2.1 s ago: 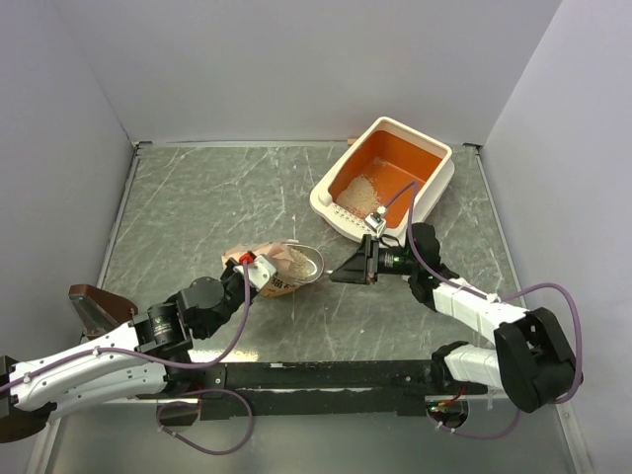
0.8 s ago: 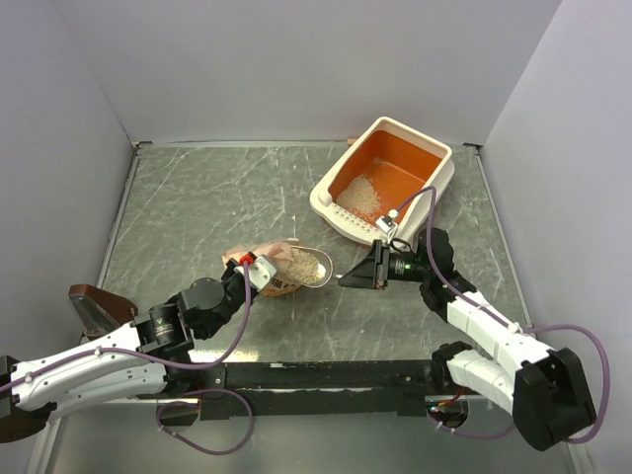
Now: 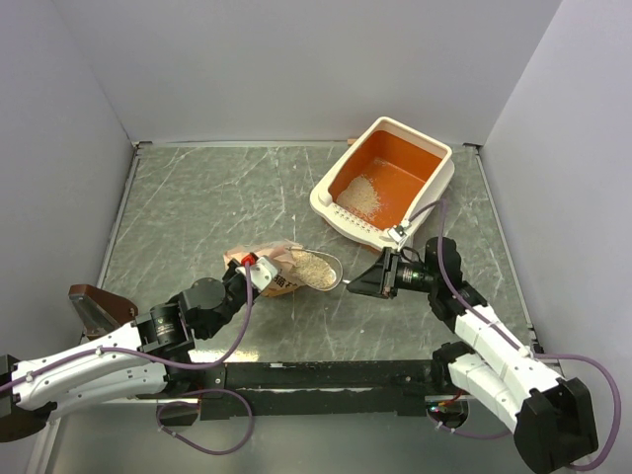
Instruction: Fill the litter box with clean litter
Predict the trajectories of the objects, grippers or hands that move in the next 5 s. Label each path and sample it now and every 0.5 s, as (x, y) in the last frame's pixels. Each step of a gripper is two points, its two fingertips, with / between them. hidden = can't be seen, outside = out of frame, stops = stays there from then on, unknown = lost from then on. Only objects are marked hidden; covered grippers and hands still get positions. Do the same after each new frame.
translucent grey scoop: (323, 272) (326, 274) (326, 274) (330, 273) (336, 267) (343, 235) (362, 208) (386, 194) (405, 189) hidden hidden
robot's right gripper: (347, 285)/(349, 287) (351, 289)/(351, 291) (351, 290)/(350, 292) (356, 290)/(356, 291) (361, 287)/(362, 288) (366, 253)/(366, 255) (374, 225)/(375, 229) (394, 185)/(397, 190) (407, 196)/(413, 199) (389, 183)/(396, 182) (395, 184)/(402, 183)

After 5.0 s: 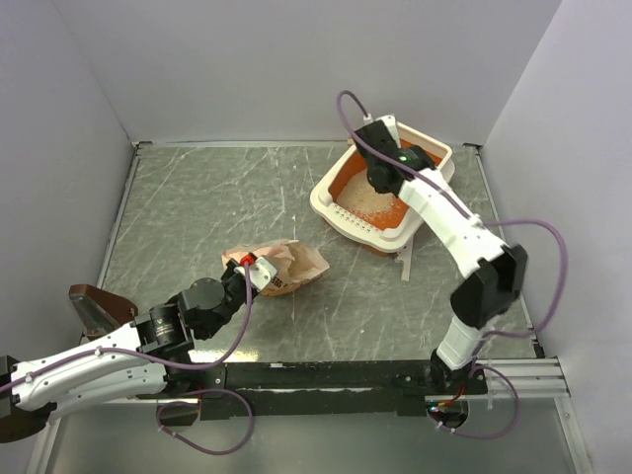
translucent grey scoop: hidden hidden (324, 244) (308, 230) (275, 203) (279, 197) stops
orange and cream litter box: (383, 184) (383, 184) (383, 184) (383, 184) (383, 184) (386, 184) (397, 183) stops
robot's left gripper: (264, 259)/(264, 259) (264, 259)/(264, 259) (260, 258)/(260, 258) (256, 258)/(256, 258) (255, 257)/(255, 257) (256, 257)/(256, 257) (254, 257)/(254, 257) (248, 257)/(248, 257) (243, 258)/(243, 258) (236, 261)/(236, 261) (242, 259)/(242, 259)
robot's right gripper: (394, 184)/(401, 182) (377, 229)/(384, 226) (345, 251)/(351, 249) (320, 244)/(326, 241) (284, 216)/(289, 214) (277, 226)/(294, 220) (290, 203)/(311, 194) (316, 235)/(337, 222) (328, 277)/(343, 253) (312, 288)/(319, 260) (294, 280)/(294, 278)

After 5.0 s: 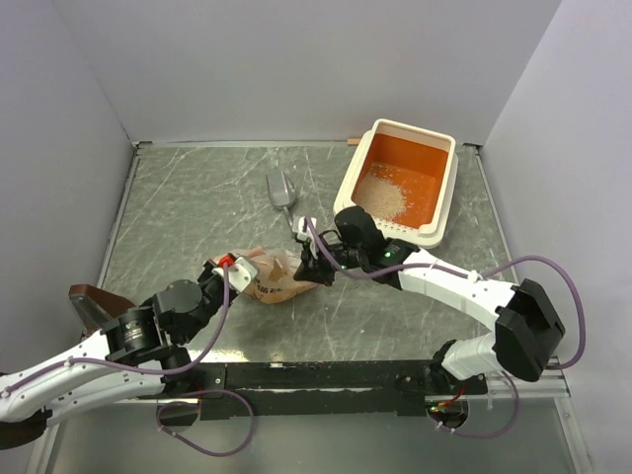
peach printed litter bag: (271, 276) (282, 282) (293, 288) (297, 291) (297, 294) (305, 289) (307, 290) (307, 290) (300, 288) stops
robot's left gripper: (243, 259)/(243, 259) (272, 260)/(272, 260) (250, 247)/(270, 270) (236, 267)/(259, 288) (244, 271)/(273, 294) (258, 260)/(284, 281) (276, 263)/(292, 280) (287, 274)/(287, 274) (268, 273)/(268, 273) stops
robot's right gripper: (294, 277)/(294, 277) (329, 264)/(329, 264) (339, 276)/(339, 276) (342, 280)/(342, 280) (342, 283)/(342, 283) (350, 278)/(350, 278) (351, 283)/(351, 283) (353, 283)/(357, 278) (341, 285)/(350, 274) (338, 284)/(344, 270) (337, 280)/(343, 266)

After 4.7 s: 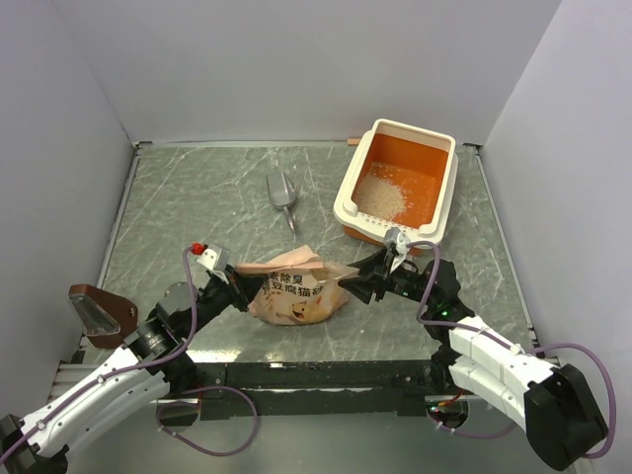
peach printed litter bag: (298, 288) (297, 287) (297, 287) (297, 287) (296, 288) (295, 296) (290, 312) (287, 326) (289, 336) (291, 350) (291, 352)
robot's left gripper: (266, 274)/(266, 274) (267, 274)/(267, 274) (268, 274)/(268, 274) (269, 273)/(269, 273) (269, 274)/(269, 274) (266, 282)/(266, 282) (259, 313)/(259, 313) (260, 339)/(260, 339) (260, 356)/(260, 356) (255, 377)/(255, 377) (255, 379)/(255, 379)
robot's right gripper: (338, 281)/(344, 267) (334, 284)/(339, 270) (333, 282)/(338, 269) (332, 282)/(337, 270) (333, 272)/(333, 272) (345, 278)/(345, 278) (346, 306)/(346, 306) (349, 324)/(349, 324) (351, 332)/(351, 332) (351, 297)/(360, 297) (312, 310)/(318, 292)

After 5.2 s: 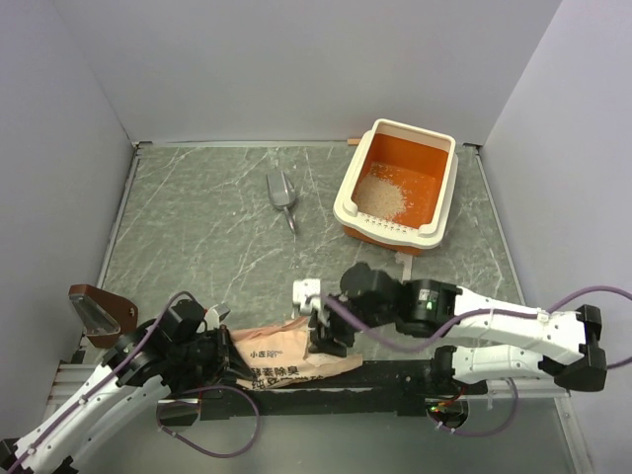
peach printed litter bag: (291, 353) (291, 353) (291, 353) (291, 353) (291, 352) (289, 348) (289, 330) (294, 312) (310, 295) (313, 290) (323, 301)
robot's left gripper: (255, 378)/(255, 378) (255, 379)/(255, 379) (254, 378)/(254, 378) (253, 378)/(253, 378) (254, 377)/(254, 377) (255, 377)/(255, 377) (255, 372)/(257, 371) (232, 287)/(253, 286) (264, 267)/(281, 279) (282, 270)/(296, 285) (292, 277)/(304, 294)
robot's right gripper: (309, 349)/(309, 326) (299, 391)/(292, 364) (294, 394)/(287, 368) (295, 399)/(288, 374) (293, 389)/(288, 365) (294, 376)/(290, 352) (293, 359)/(293, 359) (313, 311)/(313, 311) (309, 289)/(309, 289) (309, 287)/(309, 287) (319, 296)/(319, 296)

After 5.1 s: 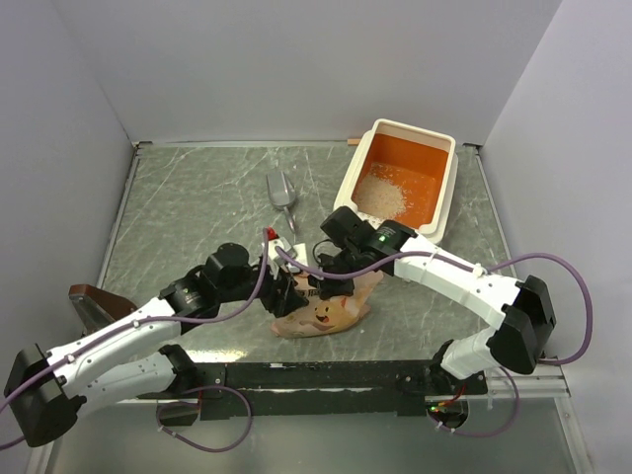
peach printed litter bag: (324, 302) (326, 308) (322, 312) (313, 313) (304, 314) (297, 316) (295, 311) (294, 286) (298, 274) stops
robot's left gripper: (297, 285)/(308, 302) (304, 300)/(310, 313) (310, 301)/(310, 301) (292, 301)/(292, 301) (281, 303)/(281, 303) (277, 304)/(277, 304) (272, 295)/(272, 295) (269, 263)/(269, 263) (273, 268)/(273, 268) stops
robot's right gripper: (320, 297)/(320, 297) (324, 302)/(324, 302) (328, 298)/(328, 296) (324, 266)/(326, 249) (331, 285)/(330, 268) (323, 291)/(321, 276) (318, 285)/(318, 285) (317, 272)/(317, 272) (319, 265)/(330, 238) (362, 266)/(386, 260) (380, 266)/(404, 265)

